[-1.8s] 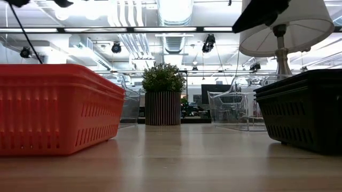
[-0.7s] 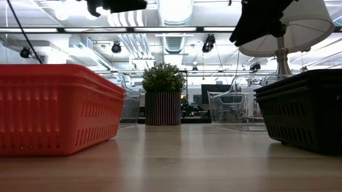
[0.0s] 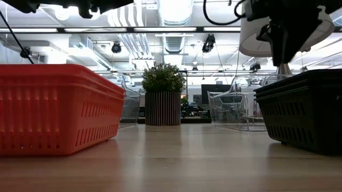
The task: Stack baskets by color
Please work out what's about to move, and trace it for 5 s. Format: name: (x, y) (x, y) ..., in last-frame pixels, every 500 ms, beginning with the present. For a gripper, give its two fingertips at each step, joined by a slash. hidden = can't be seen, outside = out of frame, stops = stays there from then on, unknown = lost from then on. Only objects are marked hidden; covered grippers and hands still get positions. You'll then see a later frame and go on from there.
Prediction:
clear plastic bin: (253, 103) (253, 103) (253, 103) (246, 100) (245, 82) (233, 63) (221, 44) (178, 25) (154, 27) (139, 30) (124, 33)
robot's left gripper: outside outside outside outside (129, 0)/(130, 2) (117, 2)/(118, 4) (104, 3)/(105, 4) (98, 6)/(99, 7) (85, 11)/(87, 12) (79, 9)/(81, 10) (79, 10)/(81, 10)
robot's right gripper: (285, 64)/(276, 67) (289, 88)/(280, 91) (277, 102)/(274, 102) (271, 98)/(271, 98) (255, 70)/(255, 70) (238, 52)/(238, 52) (213, 30)/(213, 30) (172, 0)/(172, 0) (147, 13)/(147, 13) (128, 4)/(128, 4) (109, 23)/(109, 23)

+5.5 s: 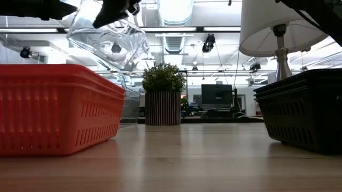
clear plastic bin: (110, 36) (110, 43) (110, 49) (110, 56) (110, 58) (108, 59) (105, 65) (103, 73) (100, 81) (99, 86) (99, 86)
robot's left gripper: (79, 10)/(81, 10) (79, 10)/(81, 10) (79, 10)/(81, 10) (79, 10)/(81, 10) (79, 10)/(81, 10) (79, 10)/(81, 10) (79, 10)/(81, 10) (79, 10)/(81, 10) (80, 10)/(81, 10) (82, 10)/(84, 11) (97, 3)/(97, 3)
robot's right gripper: (99, 27)/(99, 27) (97, 42)/(97, 42) (96, 45)/(96, 45) (97, 46)/(97, 46) (97, 47)/(97, 47) (97, 48)/(98, 48) (97, 49)/(99, 49) (99, 55)/(100, 55) (97, 53)/(100, 53) (115, 39)/(117, 40) (138, 48)/(138, 48)

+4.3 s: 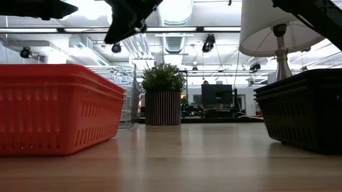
robot's left gripper: (80, 10)/(82, 10) (91, 6)/(92, 6) outside outside outside (87, 12)/(84, 11) (79, 10)/(75, 8) (74, 24)/(70, 23) (74, 30)/(70, 30) (75, 33)/(71, 33) (75, 35)/(72, 34)
robot's right gripper: (107, 43)/(110, 44) (125, 46)/(126, 46) (161, 29)/(160, 29) (220, 8)/(219, 9) (254, 17)/(252, 17) (264, 26)/(263, 27) (269, 31)/(269, 32) (271, 45)/(270, 45) (275, 61)/(274, 61) (278, 60)/(277, 61) (278, 60)/(276, 61)

